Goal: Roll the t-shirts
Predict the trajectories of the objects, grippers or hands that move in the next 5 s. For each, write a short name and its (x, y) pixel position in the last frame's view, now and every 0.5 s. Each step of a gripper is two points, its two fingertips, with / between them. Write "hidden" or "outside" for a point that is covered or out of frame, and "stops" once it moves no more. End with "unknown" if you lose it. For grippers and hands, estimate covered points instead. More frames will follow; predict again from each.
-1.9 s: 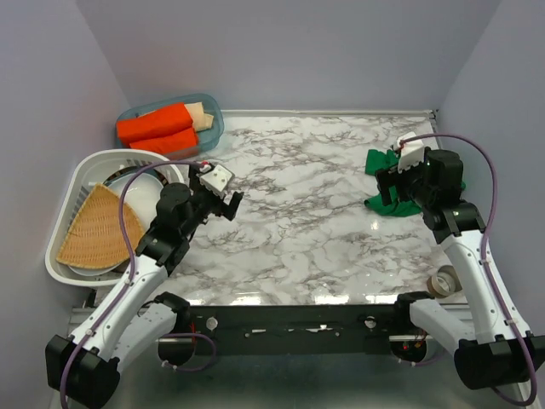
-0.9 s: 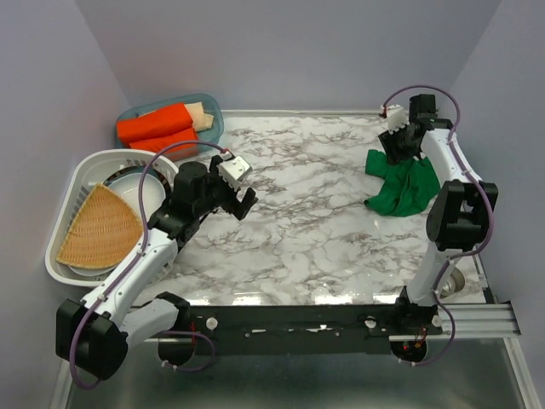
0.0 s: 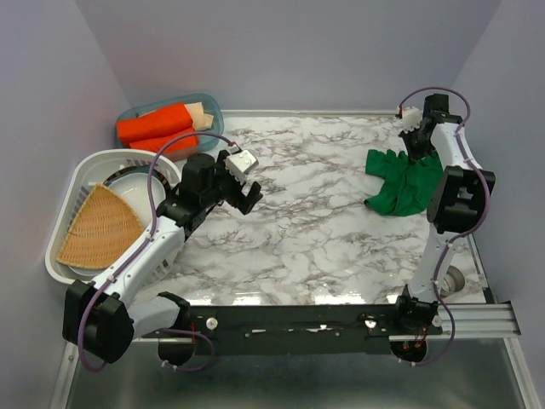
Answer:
green t-shirt: (405, 182) (390, 132) (334, 142) (314, 232) (318, 234) (318, 234) (318, 234) (318, 234) (318, 234) (318, 234) (312, 217)
robot's left gripper: (243, 173)/(263, 194) (242, 166)/(264, 184) (236, 160)/(260, 176) (228, 163)/(253, 177) (190, 138)/(221, 146) (188, 160)/(218, 166) (176, 164)/(205, 166) (169, 170)/(198, 169) (172, 173)/(201, 173) stops
robot's right gripper: (410, 161)/(410, 161) (398, 54)/(398, 54) (420, 55)/(420, 55) (372, 171)/(388, 155) (293, 198)/(298, 181) (281, 193)/(287, 179) (251, 199)/(254, 188) (252, 203)/(253, 191) (251, 207)/(251, 195) (247, 205)/(248, 201) (252, 186)/(252, 186)

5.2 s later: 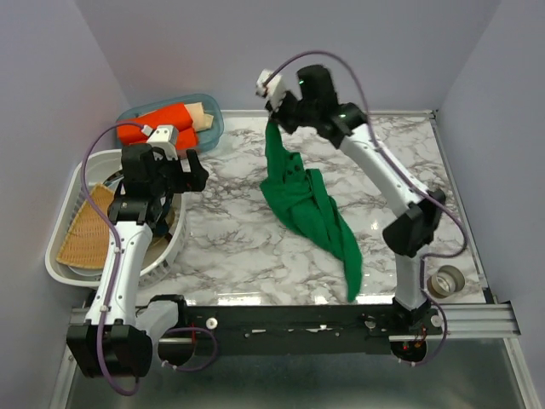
green t-shirt: (308, 205) (291, 139) (300, 145) (310, 161) (310, 163) (311, 163) (311, 162) (316, 161) (322, 153) (324, 139) (343, 152)
robot's left gripper: (179, 171)/(207, 172) (234, 169)/(258, 183) (283, 202)/(292, 230) (318, 201)/(326, 223) (333, 214)/(339, 232) (326, 215)/(333, 231) (322, 212)/(327, 223) (308, 207)/(308, 207) (266, 93)/(266, 93) (219, 66)/(219, 66) (172, 44)/(172, 44)
robot's right gripper: (268, 119)/(268, 119) (320, 61)/(320, 61) (346, 43)/(346, 43) (375, 94)/(375, 94) (374, 105)/(374, 105) (378, 106)/(378, 106) (377, 106)/(377, 106) (384, 105)/(384, 105) (424, 55)/(424, 55) (475, 31)/(475, 31) (539, 52)/(539, 52)

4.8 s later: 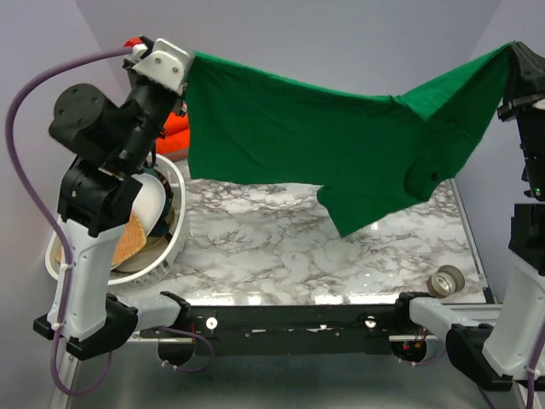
green t-shirt: (345, 141) (341, 169) (347, 155) (349, 180) (349, 210) (329, 237) (321, 224) (322, 202) (322, 198) (322, 203) (322, 209)
robot's left gripper: (182, 49)/(182, 49) (179, 49)/(179, 49) (169, 54)/(169, 54) (128, 74)/(128, 74) (172, 67)/(172, 67) (250, 142)/(250, 142) (251, 144)/(251, 144) (249, 130)/(249, 130) (249, 134)/(249, 134) (242, 136)/(242, 136) (239, 144)/(239, 144)
robot's right gripper: (516, 40)/(516, 40) (526, 50)/(526, 50) outside outside outside (399, 129)/(399, 129) (381, 131)/(381, 131) (385, 111)/(385, 111) (387, 123)/(387, 123) (390, 148)/(390, 148) (395, 162)/(395, 162)

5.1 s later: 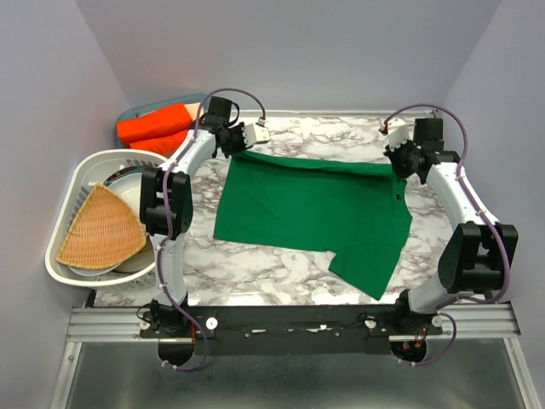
robot's left gripper: (239, 148)/(239, 148) (235, 167)/(235, 167) (233, 174)/(233, 174) (229, 177)/(230, 184) (236, 138)/(239, 141) (239, 157)/(240, 157) (238, 159)/(239, 160) (234, 162)/(234, 162) stops
robot's right gripper: (395, 169)/(395, 169) (392, 192)/(392, 192) (390, 203)/(390, 203) (387, 212)/(393, 208) (383, 176)/(387, 173) (396, 168)/(401, 165) (394, 176)/(401, 173) (407, 178)/(407, 178) (398, 173)/(406, 173) (393, 174)/(400, 174) (400, 176)/(402, 176)

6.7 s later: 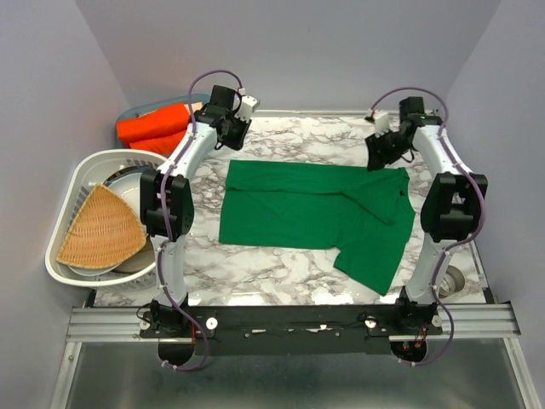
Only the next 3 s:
robot's left gripper: (238, 145)/(242, 147) (238, 157)/(242, 160) (238, 158)/(242, 160) (242, 159)/(246, 162) (241, 159)/(246, 162) (235, 172)/(240, 175) (229, 174)/(235, 178)
robot's right gripper: (368, 170)/(377, 164) (351, 180)/(357, 176) (356, 190)/(361, 185) (358, 190)/(361, 188) (360, 194)/(360, 194) (353, 206)/(353, 206) (341, 209)/(346, 204)

